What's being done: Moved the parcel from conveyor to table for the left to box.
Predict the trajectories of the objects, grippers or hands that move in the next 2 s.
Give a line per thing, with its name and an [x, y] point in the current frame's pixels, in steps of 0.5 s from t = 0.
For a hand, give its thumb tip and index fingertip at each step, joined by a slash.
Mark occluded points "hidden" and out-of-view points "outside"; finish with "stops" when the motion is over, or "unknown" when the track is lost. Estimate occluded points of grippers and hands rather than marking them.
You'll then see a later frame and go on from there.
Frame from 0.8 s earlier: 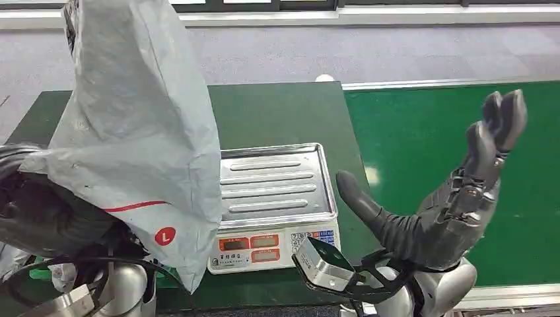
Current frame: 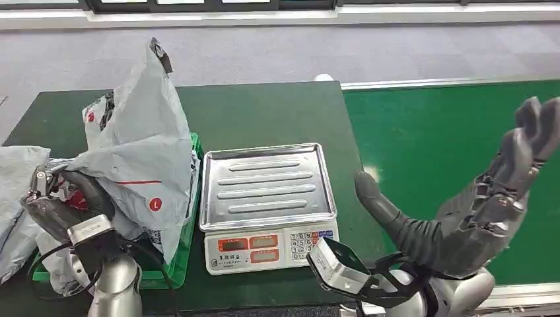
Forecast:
grey plastic mailer parcel: [145, 156] [156, 163] [163, 166] [166, 163] [169, 161]
left robot hand: [64, 174]/[70, 165] [87, 177]/[92, 169] [105, 177]/[106, 170] [114, 172]/[109, 163] [123, 165]/[116, 153]
right robot hand: [361, 174]/[530, 99] [367, 177]/[539, 107] [373, 179]/[547, 113] [378, 181]/[553, 117] [381, 182]/[558, 122]

